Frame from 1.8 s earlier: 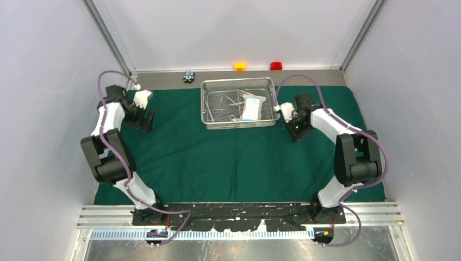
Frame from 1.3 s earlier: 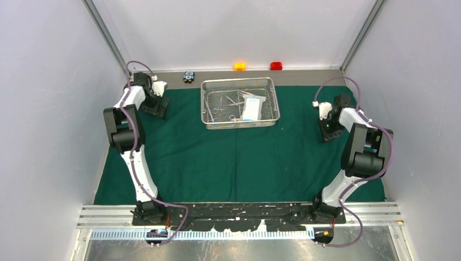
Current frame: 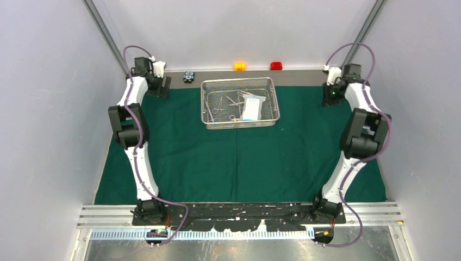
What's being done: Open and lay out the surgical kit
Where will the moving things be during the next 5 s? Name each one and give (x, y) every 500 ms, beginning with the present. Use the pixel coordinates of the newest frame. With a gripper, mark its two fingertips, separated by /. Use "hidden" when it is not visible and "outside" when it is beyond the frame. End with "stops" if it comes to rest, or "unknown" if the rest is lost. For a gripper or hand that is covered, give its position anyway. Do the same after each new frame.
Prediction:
robot's left gripper: (153, 94)/(168, 97) (151, 99)/(166, 103) (138, 98)/(153, 102) (137, 107)/(153, 113) (153, 152)/(166, 160) (148, 154)/(160, 164) (132, 163)/(145, 173) (142, 156)/(153, 169) (147, 173)/(156, 186) (142, 171)/(150, 184) (140, 171)/(147, 185)
robot's right gripper: (324, 106)/(325, 106) (326, 106)/(326, 106) (341, 112)/(341, 112) (335, 116)/(337, 116) (309, 165)/(310, 164) (318, 169)/(319, 168) (332, 179)/(333, 178) (326, 168)/(328, 167) (324, 190)/(325, 189) (332, 190)/(333, 188) (341, 192)/(342, 191)

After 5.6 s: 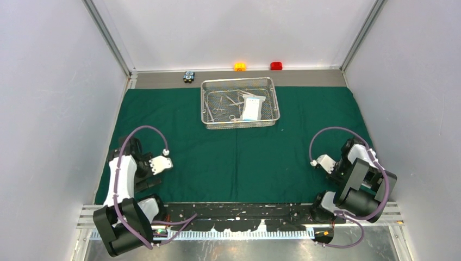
robot's left gripper: (138, 173)/(143, 190) (137, 153)/(146, 164) (135, 160)/(145, 171) (134, 161)/(143, 173) (125, 157)/(135, 170) (119, 132)/(135, 143) (142, 112)/(159, 114) (166, 109)/(181, 112) (168, 110)/(184, 114) (169, 109)/(185, 112) (196, 101)/(209, 101)
robot's right gripper: (346, 192)/(347, 191) (341, 166)/(342, 165) (336, 169)/(337, 168) (339, 171)/(340, 170) (348, 173)/(349, 173) (349, 154)/(352, 153) (302, 119)/(312, 114) (254, 99)/(268, 96) (249, 113)/(259, 110) (251, 110)/(256, 109) (253, 106)/(263, 102)

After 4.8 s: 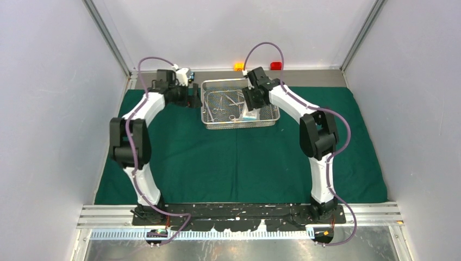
wire mesh instrument tray: (239, 103) (250, 104) (269, 103) (274, 104) (276, 107) (277, 107) (277, 106) (277, 107) stops
white gauze packet: (251, 108) (262, 108) (280, 107) (284, 108) (286, 112) (287, 112) (287, 111) (287, 111) (287, 112) (295, 120) (310, 153)
steel tweezers: (249, 96) (259, 96) (275, 96) (280, 97) (283, 102) (284, 101) (284, 101) (284, 102) (284, 104) stops
robot's left gripper: (187, 102)/(201, 104) (206, 101)/(214, 101) (230, 104)/(237, 105) (234, 104)/(239, 105) (237, 106)/(241, 106) (239, 104)/(244, 105) (232, 104)/(244, 108) (237, 108)/(244, 110) (238, 112)/(244, 114) (236, 111)/(247, 115) (227, 97)/(241, 105)
robot's right gripper: (250, 110)/(260, 106) (267, 103)/(277, 99) (292, 102)/(303, 101) (303, 109)/(311, 109) (306, 120)/(312, 120) (308, 115)/(315, 114) (294, 109)/(306, 108) (285, 115)/(296, 115) (289, 118)/(290, 118) (300, 111)/(300, 111) (316, 158)/(317, 158)

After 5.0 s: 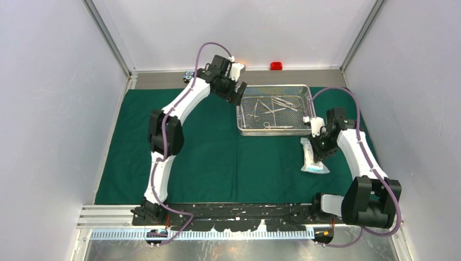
steel tweezers: (285, 105) (285, 105) (285, 105) (285, 105) (285, 105) (284, 106) (283, 102) (277, 107) (268, 120) (262, 129) (261, 128)
robot's left gripper: (226, 96)/(240, 104) (212, 97)/(228, 108) (201, 95)/(218, 107) (201, 100)/(217, 113) (201, 100)/(216, 112) (201, 97)/(217, 110) (202, 97)/(217, 110) (207, 97)/(224, 108) (239, 104)/(250, 106) (259, 112)/(264, 111) (261, 112)/(263, 111)
robot's right gripper: (316, 161)/(317, 160) (309, 169)/(320, 165) (302, 117)/(317, 110) (281, 107)/(289, 102) (281, 105)/(286, 101) (281, 107)/(284, 104) (281, 106)/(282, 105) (276, 95)/(278, 94) (265, 125)/(266, 125) (261, 123)/(261, 123) (260, 123)/(261, 124)

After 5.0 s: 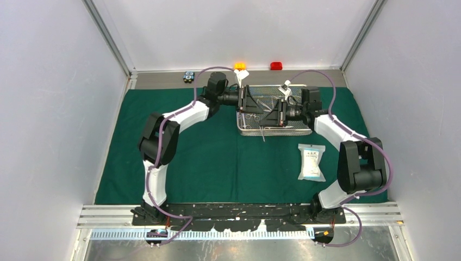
steel tweezers: (261, 128) (263, 129) (262, 130) (263, 143) (278, 162) (286, 164) stops
robot's left gripper: (261, 112)/(263, 111) (259, 113)/(261, 112) (261, 114)/(261, 114) (262, 127)/(262, 127) (279, 150)/(279, 150) (285, 153)/(285, 153) (287, 152)/(288, 152) (287, 152)/(288, 152) (285, 152)/(287, 152) (277, 151)/(283, 152) (262, 142)/(268, 147)
robot's right gripper: (260, 123)/(261, 124) (262, 124)/(262, 124) (262, 125)/(262, 125) (279, 128)/(284, 129) (289, 127)/(296, 126) (296, 126)/(303, 126) (296, 126)/(304, 126) (297, 126)/(304, 126) (297, 126)/(304, 127) (298, 132)/(306, 132) (291, 152)/(297, 148)

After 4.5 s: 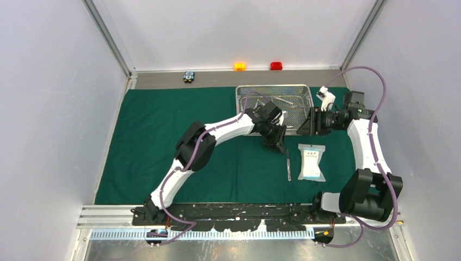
steel tweezers: (289, 165) (289, 165) (290, 165) (293, 162) (290, 164) (279, 166) (275, 159) (271, 152) (271, 150) (272, 152) (276, 157)
robot's left gripper: (278, 151)/(283, 152) (263, 142)/(269, 147) (248, 135)/(254, 140) (248, 134)/(254, 140) (248, 134)/(254, 139) (245, 131)/(251, 136) (255, 135)/(260, 139) (267, 139)/(272, 142) (270, 140)/(273, 141) stops
robot's right gripper: (298, 132)/(305, 131) (292, 151)/(298, 147) (285, 157)/(292, 152) (286, 153)/(287, 152) (282, 151)/(282, 151) (270, 153)/(270, 153) (270, 146)/(270, 146) (268, 136)/(268, 136) (269, 132)/(269, 132) (271, 134)/(272, 134) (273, 134)/(274, 134)

